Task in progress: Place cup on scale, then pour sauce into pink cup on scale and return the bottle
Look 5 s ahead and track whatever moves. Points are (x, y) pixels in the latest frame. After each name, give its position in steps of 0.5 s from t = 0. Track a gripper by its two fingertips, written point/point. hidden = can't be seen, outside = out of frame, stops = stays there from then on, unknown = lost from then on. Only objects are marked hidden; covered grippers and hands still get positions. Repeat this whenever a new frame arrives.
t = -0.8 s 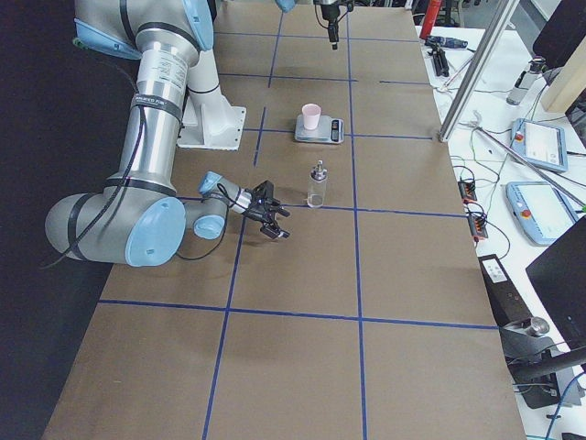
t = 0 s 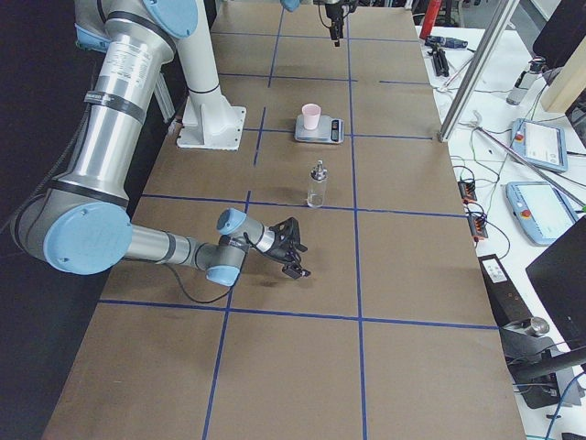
robot's left gripper: (341, 38)/(337, 46) (345, 26)/(341, 33) (353, 4)/(348, 10) outside outside outside outside outside stops
robot's right gripper: (307, 251)/(309, 274) (330, 257)/(336, 282) (344, 263)/(354, 292) (336, 274)/(349, 304) (341, 264)/(354, 294) (347, 265)/(360, 294) (346, 262)/(359, 291) (340, 267)/(351, 296) stops

